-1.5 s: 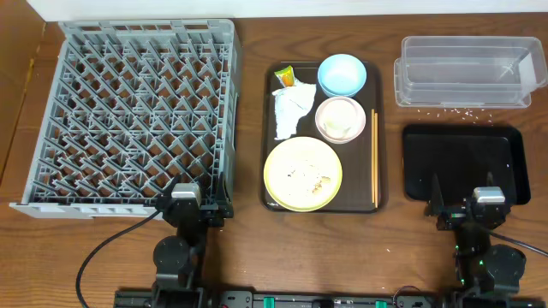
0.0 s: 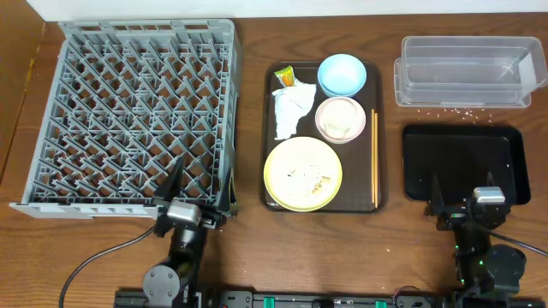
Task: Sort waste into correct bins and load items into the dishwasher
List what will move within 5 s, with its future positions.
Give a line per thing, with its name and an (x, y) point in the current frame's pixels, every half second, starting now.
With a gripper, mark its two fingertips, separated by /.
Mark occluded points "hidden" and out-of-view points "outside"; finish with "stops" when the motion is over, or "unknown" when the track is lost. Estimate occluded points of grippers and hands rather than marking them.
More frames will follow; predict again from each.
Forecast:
robot's left gripper: (182, 157)/(229, 167) (206, 99)/(248, 115) (253, 89)/(283, 102) (275, 96)/(311, 116) (306, 74)/(341, 98) (333, 96)/(359, 120) (344, 103)/(366, 128) (343, 114)/(363, 136) (346, 116)/(363, 134) (348, 118)/(361, 132) (352, 122)/(357, 127)

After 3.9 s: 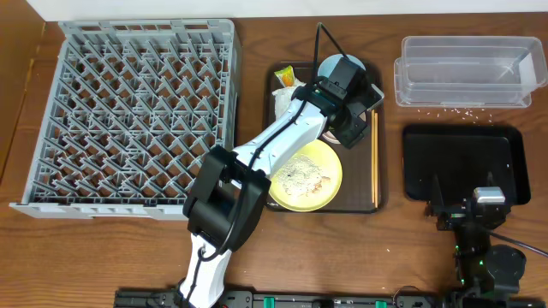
white cup: hidden hidden hidden hidden hidden hidden hidden hidden (218, 53) (166, 56) (160, 65)
robot's left gripper: (345, 115)/(363, 134) (347, 118)/(362, 133) (351, 121)/(358, 128) (356, 122)/(357, 123) (355, 121)/(356, 122) (354, 119)/(355, 120) (354, 104)/(356, 104) (307, 60)/(308, 60) (199, 41)/(200, 40) (164, 46)/(164, 45) (157, 55)/(157, 54)

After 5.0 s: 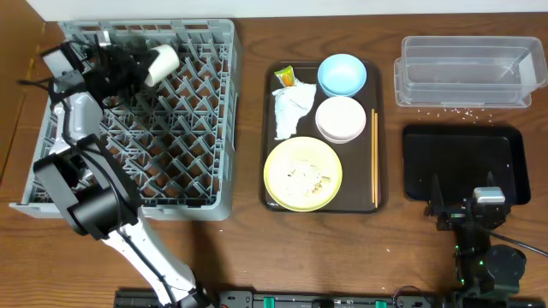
white cup: (160, 65) (155, 69) (150, 74) (146, 89) (143, 103) (144, 103) (146, 105) (146, 106) (144, 109) stops
robot's left gripper: (157, 55)/(157, 54) (148, 62)/(147, 61) (146, 74)/(145, 68) (136, 97)/(134, 85) (98, 107)/(99, 105) (145, 78)/(146, 77) (143, 74)/(145, 73) (146, 83)/(148, 82) (131, 91)/(132, 90) (130, 89)/(132, 88) (126, 101)/(128, 100)

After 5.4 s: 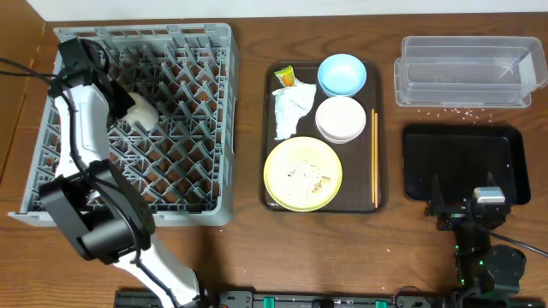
robot's left gripper: (113, 114)/(114, 113) (139, 83)/(159, 64) (286, 82)/(308, 85) (337, 105)/(357, 120) (346, 116)/(364, 130) (349, 126)/(360, 135) (354, 127)/(355, 127) (349, 123)/(351, 124) (320, 77)/(321, 77) (286, 71)/(300, 70) (349, 116)/(364, 128)

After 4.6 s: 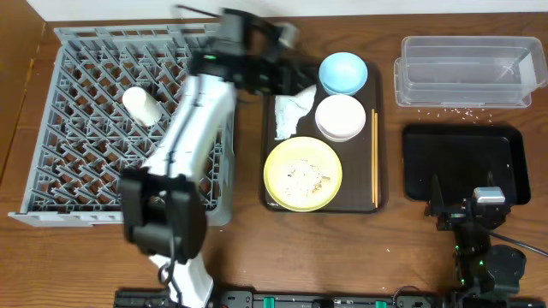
pink bowl: (340, 118) (340, 118) (340, 118) (340, 118) (336, 116) (330, 113) (334, 116) (327, 106) (301, 82) (223, 33) (162, 31)
robot's left gripper: (303, 81)/(319, 82) (355, 118)/(369, 131) (354, 130)/(363, 139) (358, 133)/(359, 134) (359, 130)/(360, 130) (346, 115)/(346, 115) (353, 111)/(354, 110) (341, 96)/(342, 96) (320, 56)/(320, 55) (219, 16)/(219, 15) (161, 16)/(161, 15)

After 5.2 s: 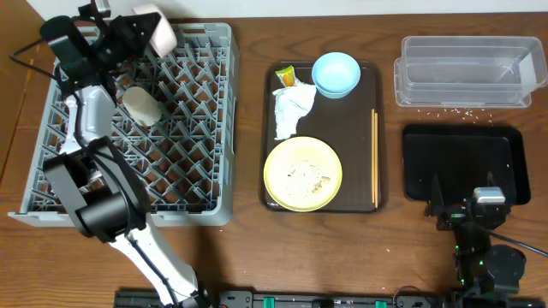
pink bowl: (158, 31) (172, 36) (171, 44) (161, 54) (159, 68) (161, 78) stops
robot's left gripper: (157, 15)/(157, 15) (173, 21)/(174, 21) (164, 30)/(164, 30) (151, 41)/(154, 31) (104, 57)/(106, 42) (97, 54)/(97, 53) (162, 51)/(163, 50) (146, 70)/(148, 69) (130, 73)/(132, 72) (150, 66)/(152, 65) (136, 74)/(138, 74)

